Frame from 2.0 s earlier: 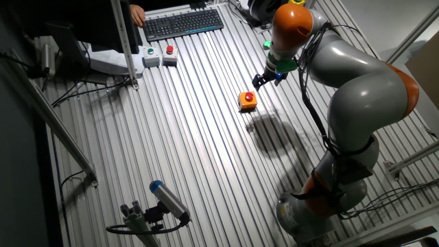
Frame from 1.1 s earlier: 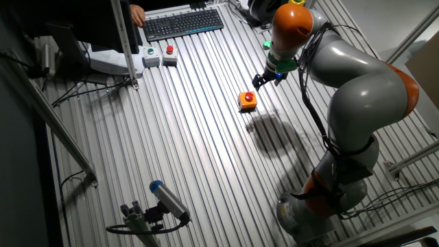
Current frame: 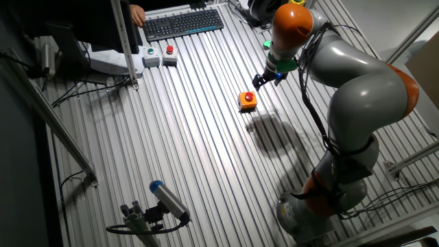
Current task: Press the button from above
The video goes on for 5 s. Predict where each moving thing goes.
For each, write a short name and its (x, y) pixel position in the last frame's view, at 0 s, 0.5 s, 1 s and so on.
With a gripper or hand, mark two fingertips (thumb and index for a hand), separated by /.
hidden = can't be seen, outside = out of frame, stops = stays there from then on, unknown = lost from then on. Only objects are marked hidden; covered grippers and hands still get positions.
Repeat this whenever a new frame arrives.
gripper: (256, 89)/(274, 85) (259, 90)/(270, 86) (262, 90)/(267, 88) stops

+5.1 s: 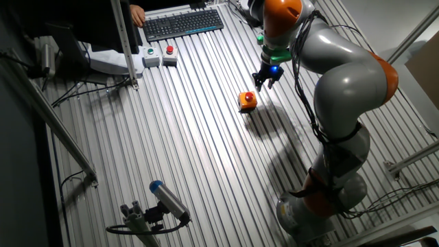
gripper: (258, 90)/(267, 88) (257, 90)/(268, 87) (260, 90)/(265, 88) (261, 90)/(263, 89) (260, 89)/(264, 88) (256, 90)/(267, 88) (259, 89)/(264, 88) (261, 89)/(261, 89) (260, 87)/(260, 87) (260, 86)/(260, 86) (256, 86)/(256, 86)

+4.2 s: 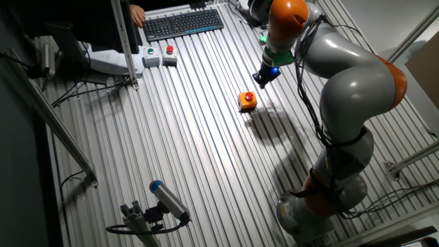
gripper: (260, 87)/(260, 87) (258, 86)/(258, 86) (255, 87)/(255, 87) (253, 91)/(253, 91) (252, 92)/(252, 92) (253, 93)/(253, 93) (253, 93)/(253, 93) (252, 93)/(252, 93) (251, 93)/(251, 93) (248, 93)/(248, 93) (248, 95)/(248, 95)

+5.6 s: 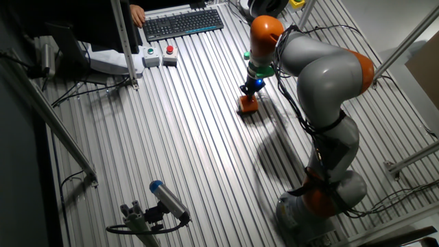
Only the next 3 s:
human hand: (144, 21)/(141, 27) (144, 21)/(141, 27) (144, 21)/(141, 27) (144, 21)/(141, 27) (150, 19)/(149, 24) (176, 13)/(185, 15) (194, 14)/(205, 19)

